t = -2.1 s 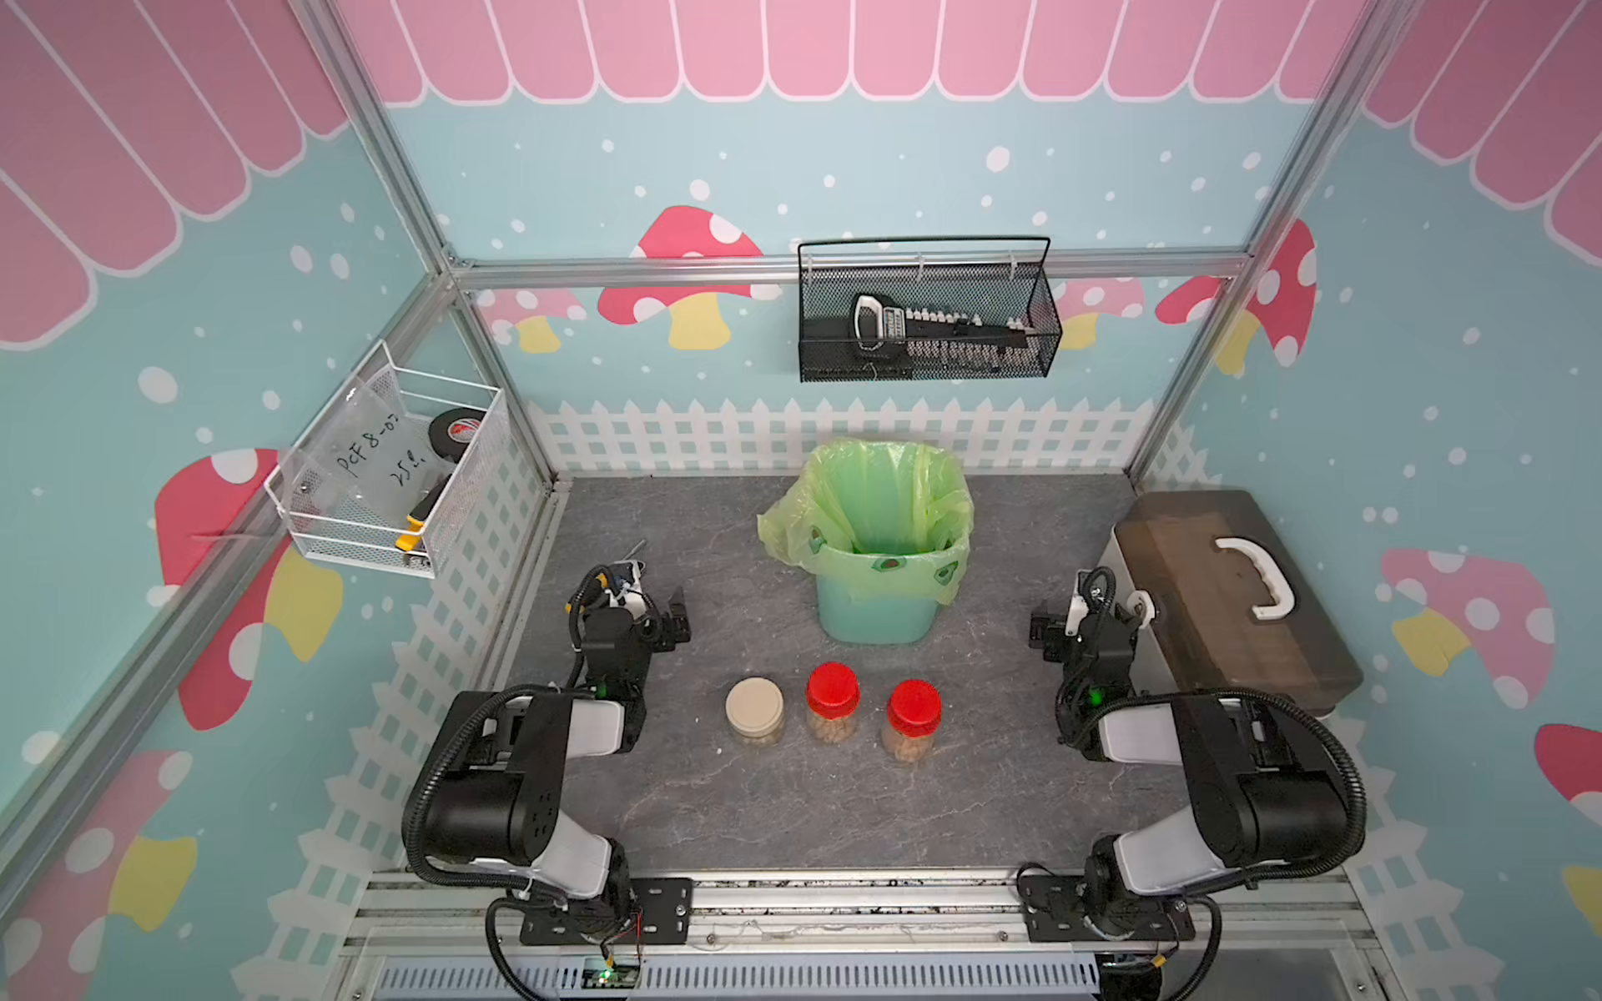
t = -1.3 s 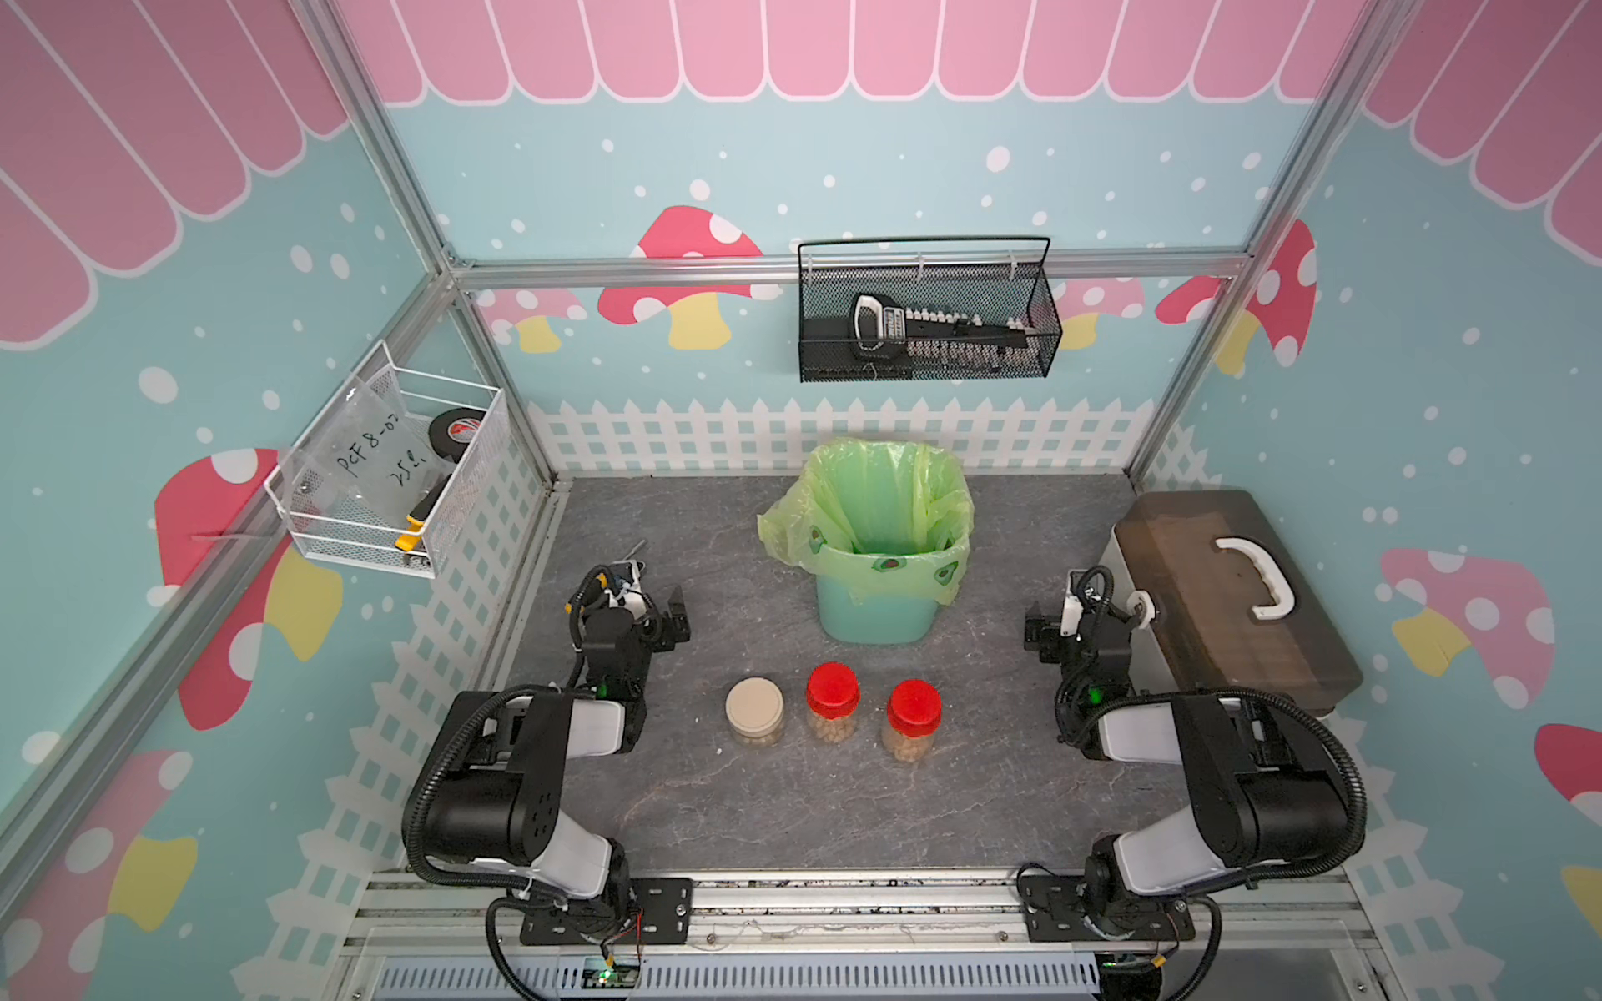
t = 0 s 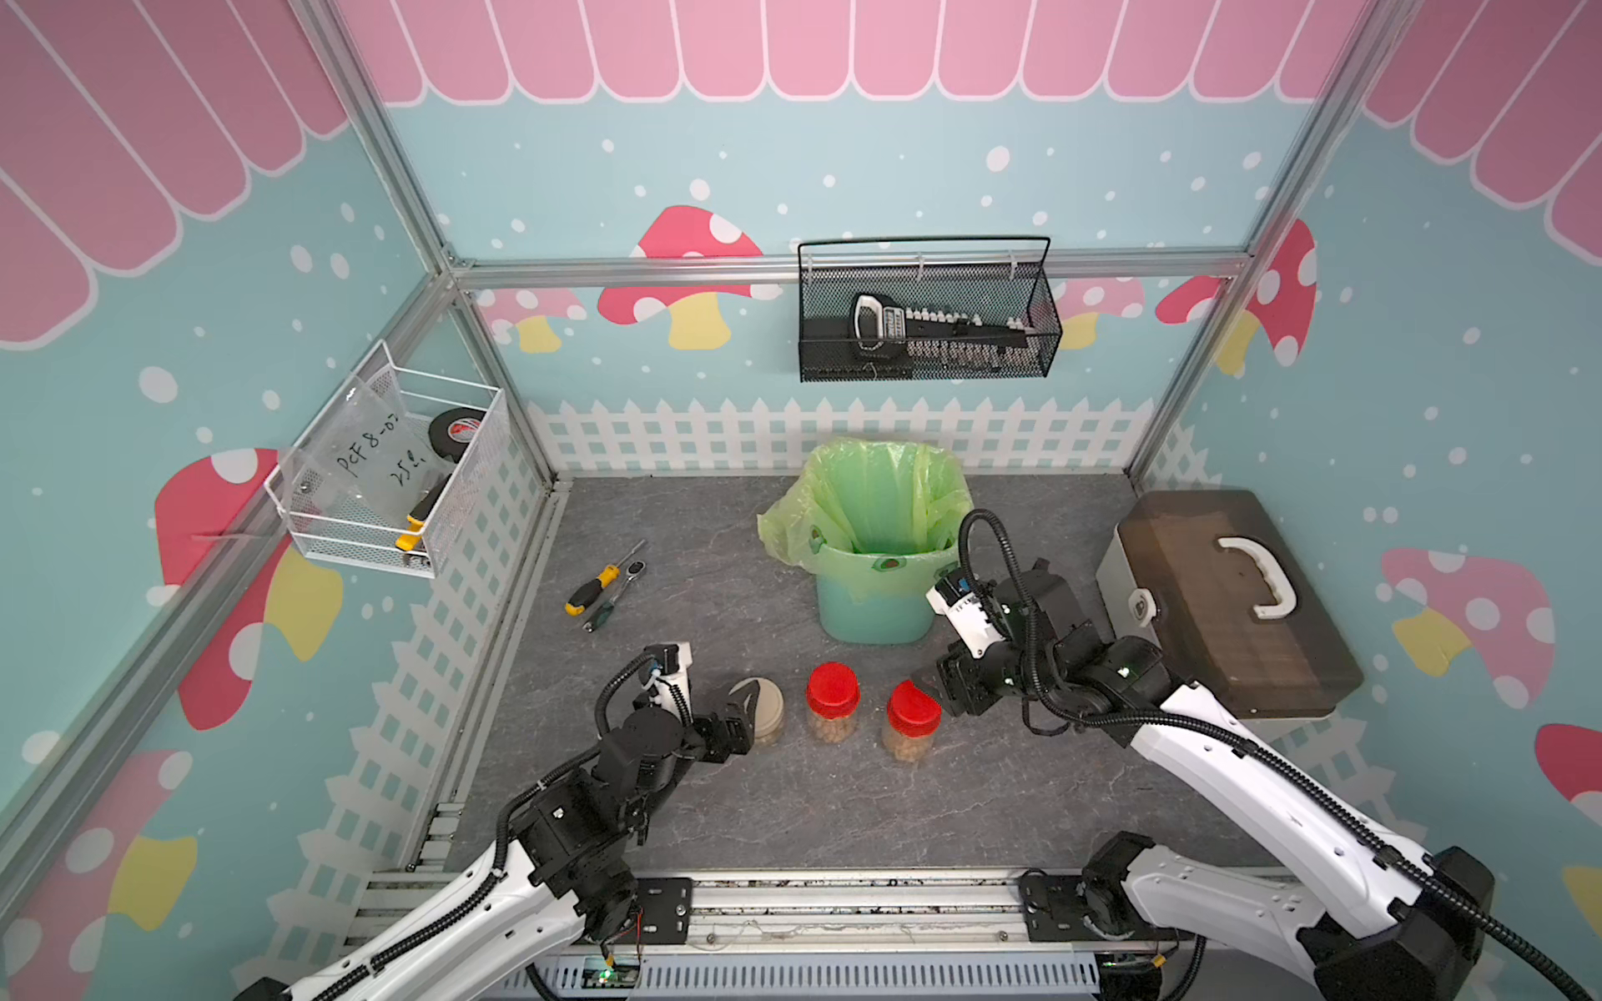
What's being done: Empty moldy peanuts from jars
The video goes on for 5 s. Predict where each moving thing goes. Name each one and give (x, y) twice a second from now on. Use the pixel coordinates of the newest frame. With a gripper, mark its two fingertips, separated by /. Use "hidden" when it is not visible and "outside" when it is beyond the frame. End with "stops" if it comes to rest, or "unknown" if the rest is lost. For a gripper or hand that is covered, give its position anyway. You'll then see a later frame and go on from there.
clear peanut jar: (756, 716) (756, 716) (756, 716) (756, 716) (756, 716) (756, 716) (756, 716) (756, 716) (757, 716) (758, 716) (795, 708)
beige jar lid: (753, 703) (753, 703) (753, 703) (753, 703) (753, 703) (753, 703) (753, 703) (753, 703) (754, 703) (756, 703) (794, 698)
red-lidded peanut jar: (911, 718) (911, 719) (911, 720) (952, 695) (1013, 646) (1024, 629) (1026, 626) (1026, 626) (1026, 626) (1026, 626) hidden
red-lidded peanut jar: (831, 701) (831, 701) (831, 701) (831, 701) (831, 701) (831, 701) (831, 701) (830, 703) (844, 707) (872, 708) (984, 688)
robot's left gripper: (690, 682)/(754, 685) (688, 699)/(752, 702) (697, 699)/(761, 705) (701, 694)/(765, 703) (699, 684)/(763, 693) (696, 680)/(758, 688) (690, 686)/(753, 689) (700, 709)/(758, 704) (712, 712)/(766, 707) (729, 712)/(781, 709) (772, 703)/(820, 707)
robot's right gripper: (913, 677)/(948, 653) (893, 712)/(938, 675) (890, 721)/(932, 691) (937, 693)/(975, 676) (1009, 621)/(1050, 620) (1002, 615)/(1053, 612) (946, 609)/(1000, 590) (825, 691)/(870, 654) (806, 706)/(847, 669) (842, 703)/(875, 677) (966, 677)/(1005, 665)

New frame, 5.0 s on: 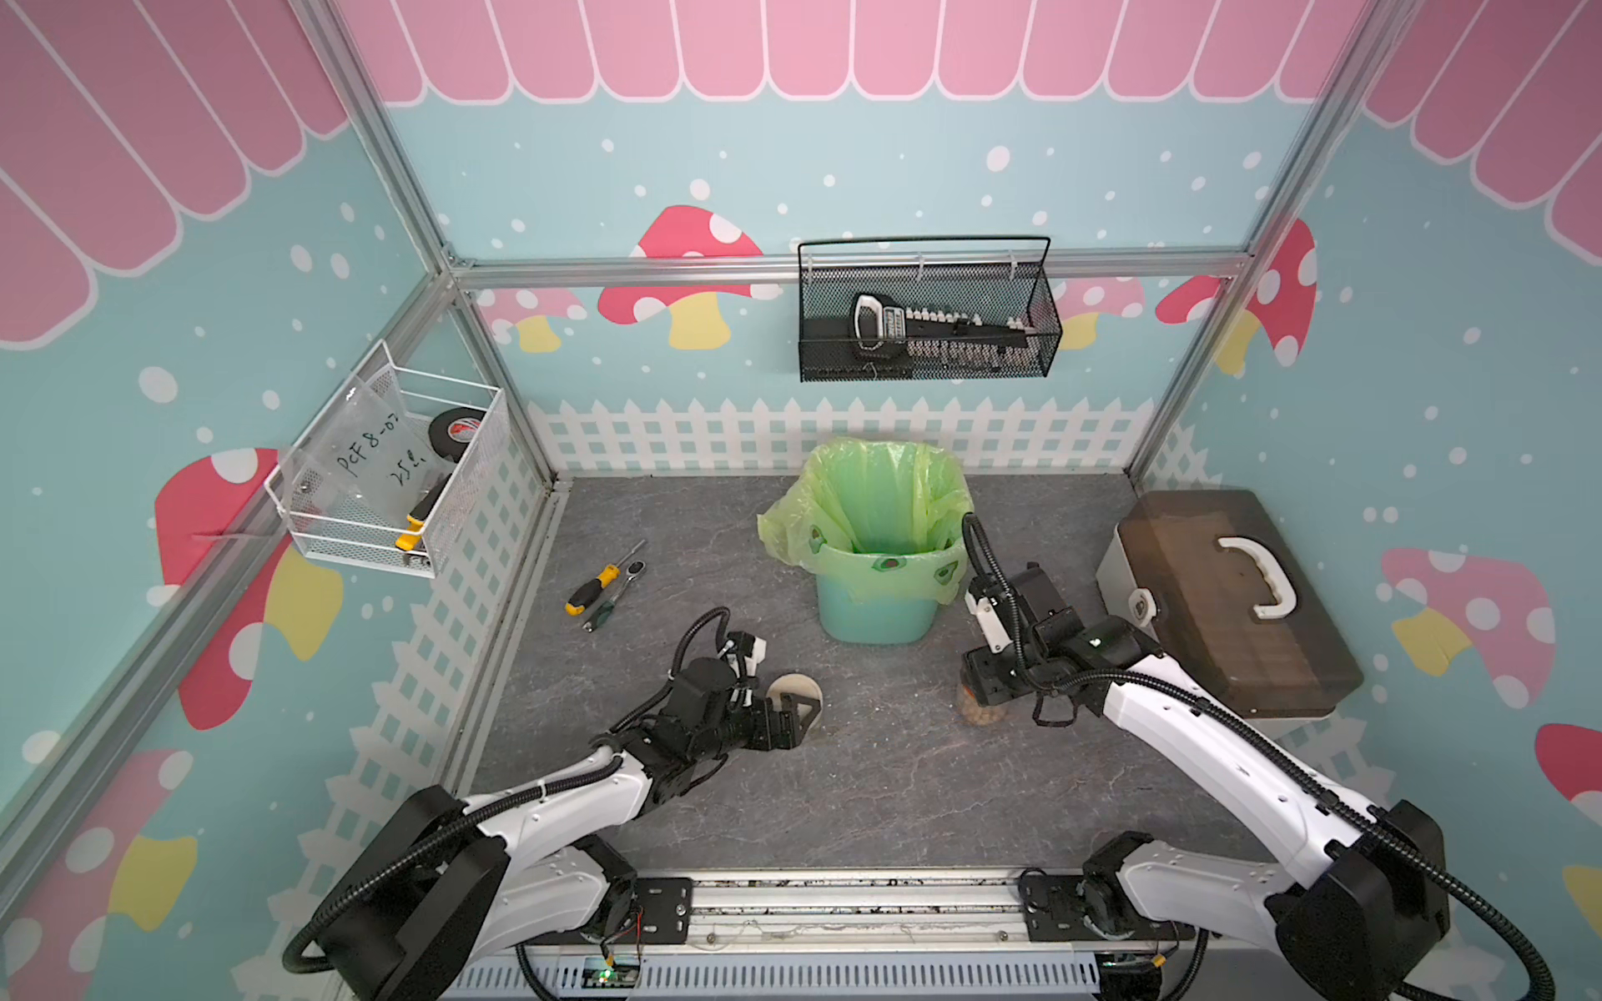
clear peanut jar: (793, 708) (811, 710) (813, 711) (813, 711) (813, 711) (813, 711) (815, 710) (818, 708) (854, 697) stops
beige jar lid: (793, 698) (809, 700) (811, 701) (811, 701) (811, 701) (811, 701) (812, 700) (816, 698) (853, 684) stops
robot's left gripper: (767, 705)/(816, 708) (785, 687)/(833, 696) (746, 690)/(796, 698) (713, 717)/(755, 711) (712, 724)/(758, 719) (712, 724)/(758, 719) (712, 726)/(759, 721) (714, 725)/(760, 720) (735, 719)/(788, 730) (797, 694)/(848, 731) (810, 684)/(860, 726)
robot's right gripper: (963, 677)/(1001, 663) (969, 677)/(1020, 663) (980, 657)/(1031, 639) (858, 715)/(906, 670) (790, 714)/(842, 670) (784, 719)/(832, 678) (793, 717)/(831, 686) (796, 719)/(834, 687) (831, 706)/(870, 677) (840, 690)/(877, 662) (838, 687)/(871, 661)

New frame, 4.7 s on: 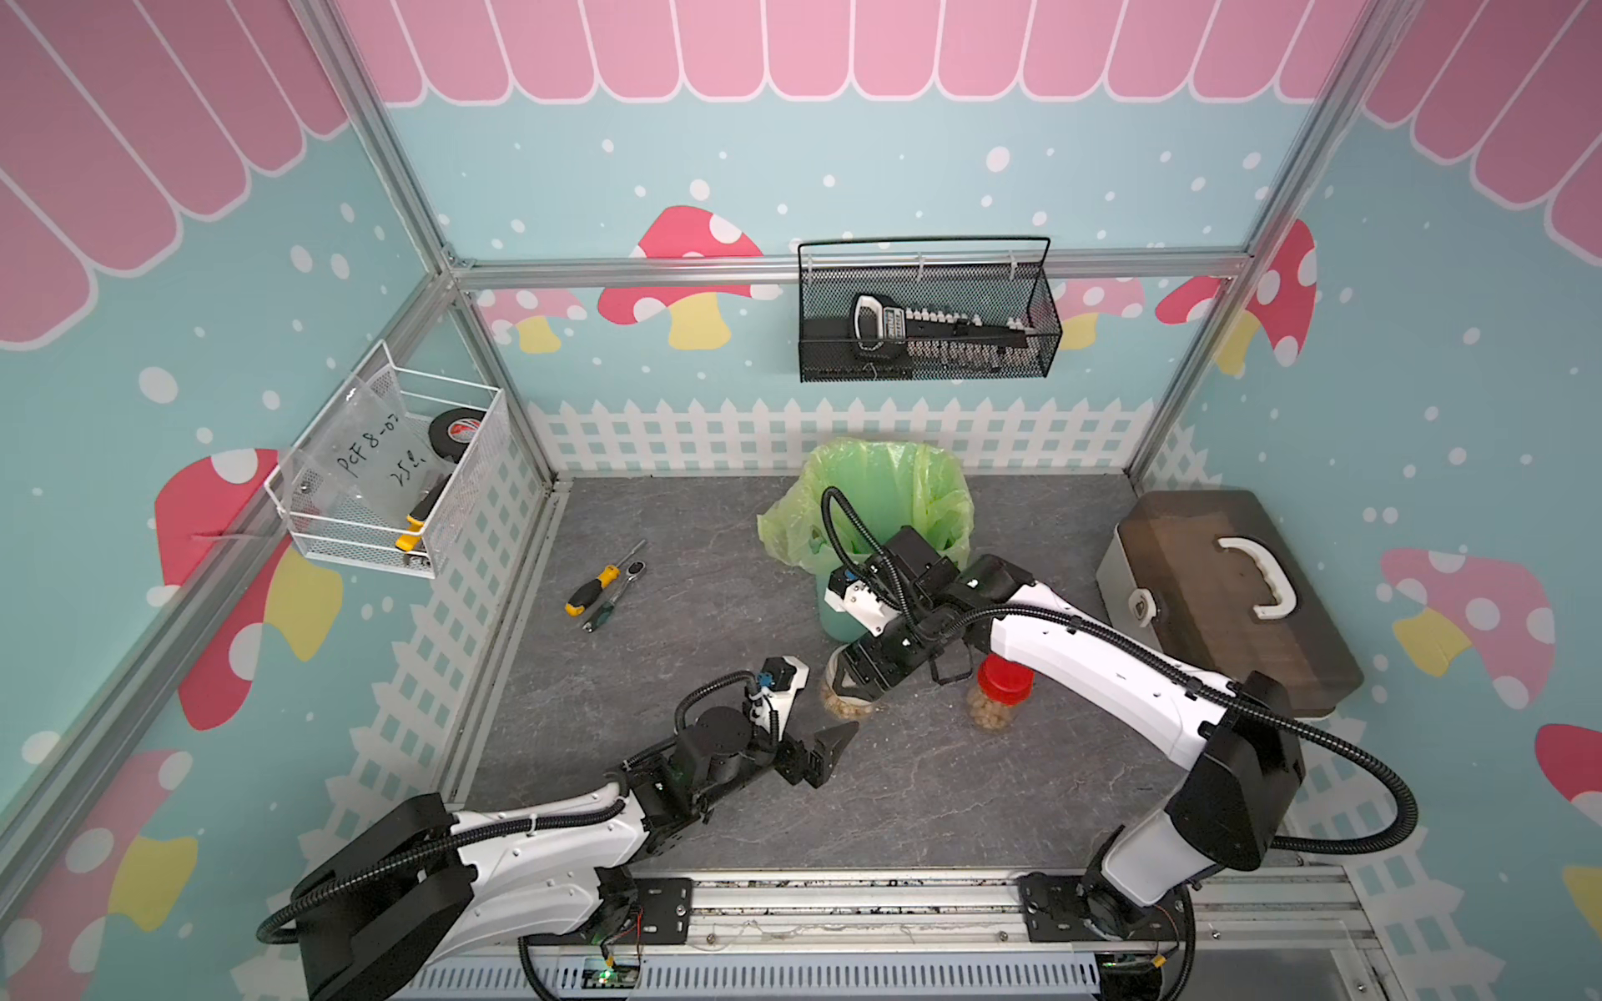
clear peanut jar: (849, 688) (844, 693) (842, 693) (844, 687) (831, 683) (826, 673) (824, 671) (824, 666) (826, 664) stops
beige jar lid: (854, 671) (854, 675) (855, 676) (856, 672) (844, 666) (838, 656) (836, 649) stops
robot's left gripper: (805, 687)/(855, 727) (820, 676)/(869, 719) (834, 674)/(877, 721) (839, 679)/(874, 720) (826, 674)/(864, 711) (822, 664)/(861, 698) (823, 661)/(862, 692) (823, 656)/(862, 687) (824, 657)/(863, 689) (842, 655)/(868, 692) (859, 663)/(880, 704)
robot's right gripper: (838, 688)/(873, 661) (833, 691)/(865, 666) (838, 684)/(865, 661) (843, 684)/(869, 662) (835, 677)/(872, 650) (830, 663)/(878, 639) (812, 643)/(857, 623) (809, 647)/(847, 631) (810, 650)/(843, 631) (823, 656)/(831, 623) (824, 680)/(825, 634)

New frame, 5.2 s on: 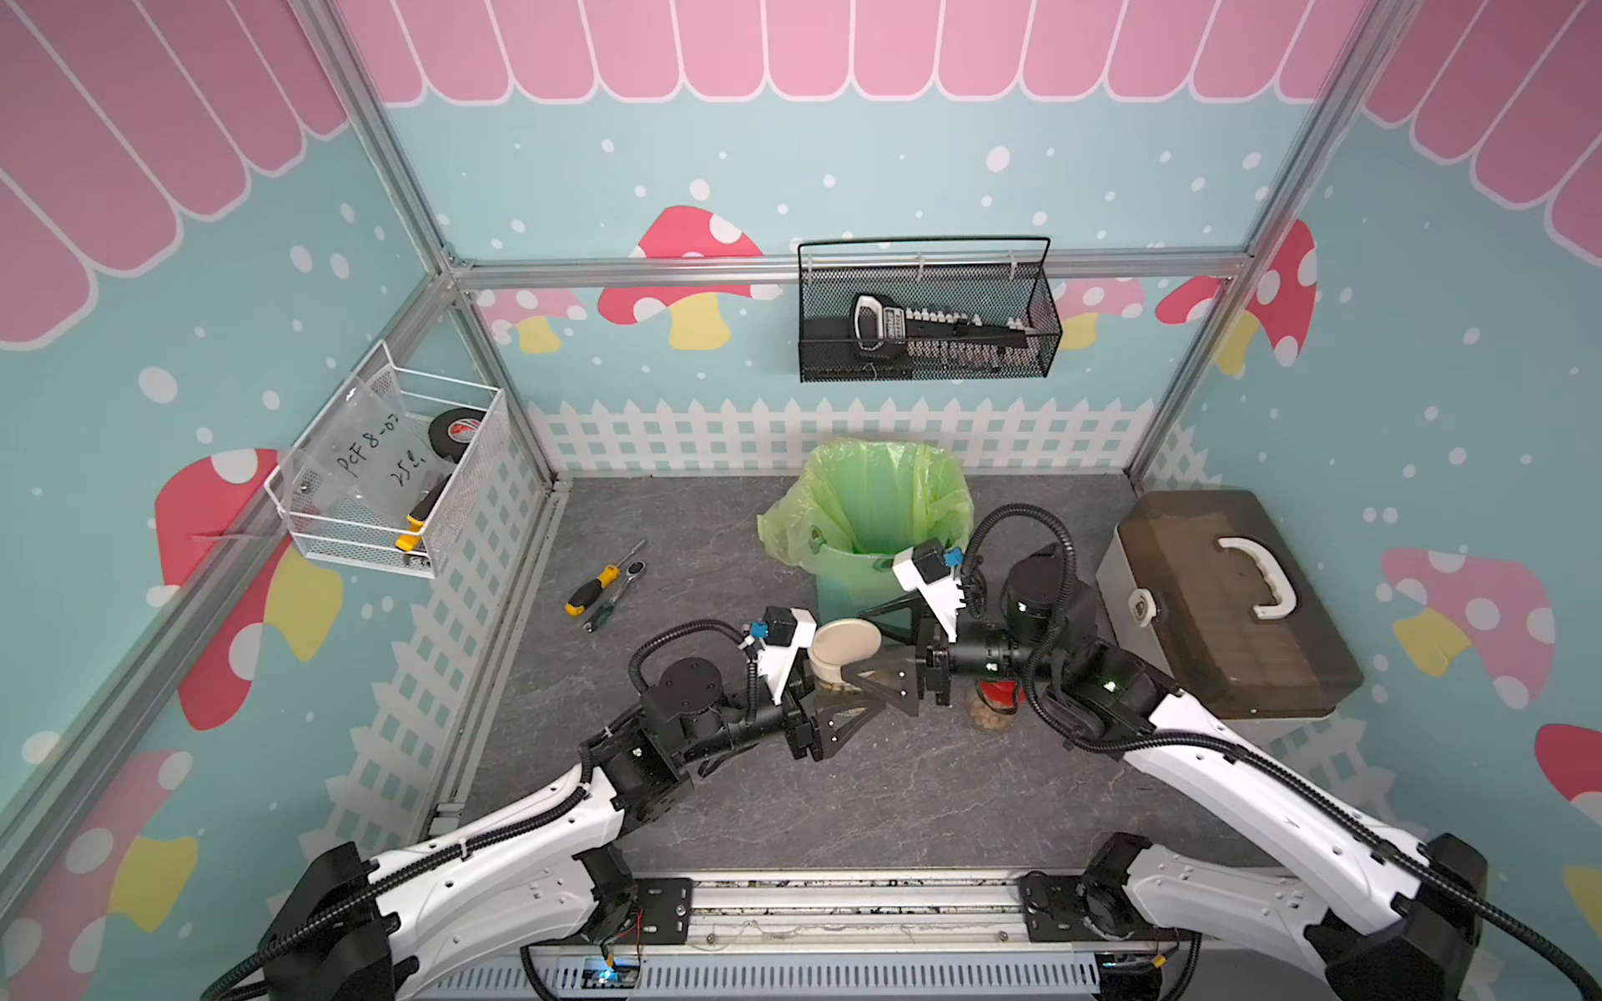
clear peanut jar: (841, 663) (834, 661) (834, 661) (831, 660) (833, 644) (828, 635) (822, 640) stops
beige jar lid: (846, 643) (834, 641) (834, 641) (831, 640) (833, 624) (830, 613) (826, 620) (822, 621) stops
robot's left gripper: (854, 660)/(880, 701) (829, 653)/(866, 687) (829, 654)/(866, 690) (828, 653)/(863, 692) (823, 636)/(864, 668) (819, 615)/(863, 647) (815, 627)/(857, 660) stops
robot's right gripper: (840, 671)/(854, 625) (821, 674)/(863, 630) (815, 665)/(866, 623) (869, 648)/(915, 613) (867, 661)/(909, 620) (856, 663)/(893, 621) (824, 665)/(860, 622) (800, 652)/(837, 609) (826, 650)/(868, 604) (857, 638)/(902, 600) (834, 676)/(871, 629)

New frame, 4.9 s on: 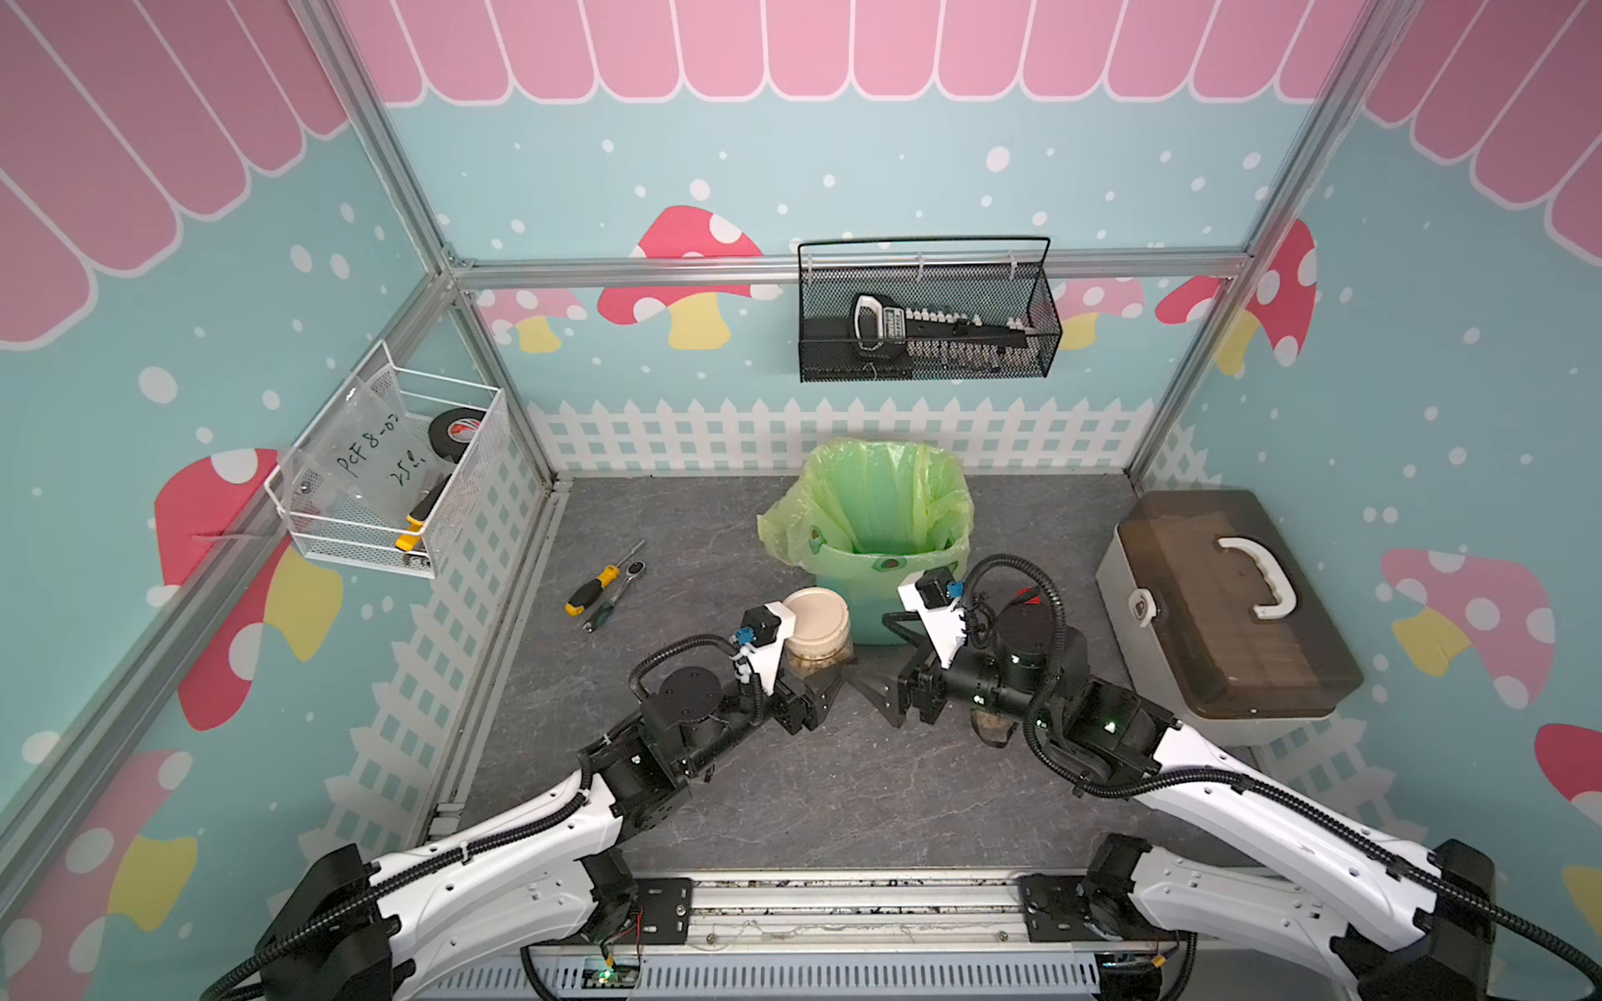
robot's right gripper: (845, 668)/(883, 623) (808, 664)/(848, 618) (800, 653)/(844, 607) (827, 653)/(873, 608) (821, 668)/(858, 620) (795, 656)/(832, 609) (788, 655)/(827, 609) (820, 656)/(862, 609) (826, 669)/(865, 618) (800, 659)/(836, 609) (793, 654)/(823, 607)

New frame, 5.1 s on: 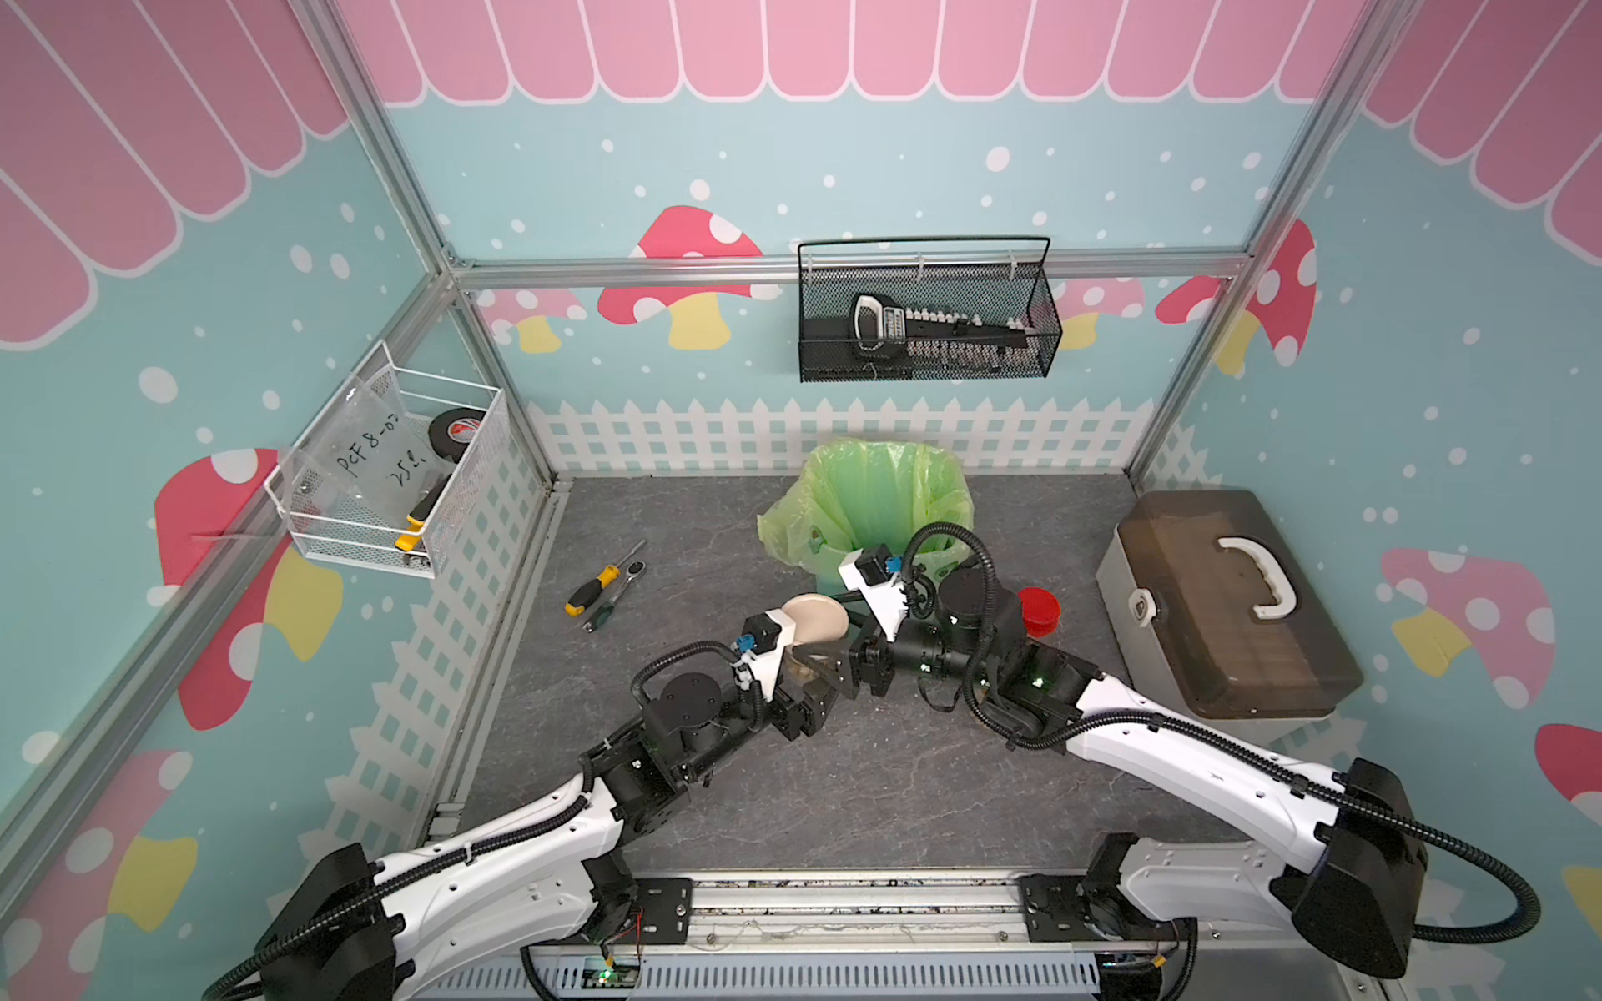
clear peanut jar: (811, 641) (811, 641) (815, 641) (832, 648) (839, 649) (847, 659) (851, 656) (838, 653) (820, 652) (803, 651) (793, 651)
beige jar lid: (813, 621) (813, 621) (820, 619) (837, 625) (846, 624) (853, 634) (856, 628) (869, 633) (880, 660) (890, 686) (896, 701)
robot's left gripper: (805, 630)/(849, 666) (806, 630)/(849, 666) (810, 629)/(853, 666) (830, 633)/(867, 680) (844, 635)/(879, 682) (858, 649)/(884, 701) (853, 645)/(880, 696) (840, 640)/(872, 685) (796, 632)/(837, 670) stops
robot's right gripper: (794, 651)/(822, 609) (796, 647)/(823, 608) (800, 648)/(826, 607) (820, 657)/(846, 612) (826, 658)/(851, 613) (851, 670)/(855, 626) (855, 656)/(850, 616) (875, 641)/(884, 596) (902, 663)/(932, 633) (878, 712)/(914, 684) (873, 714)/(911, 692)

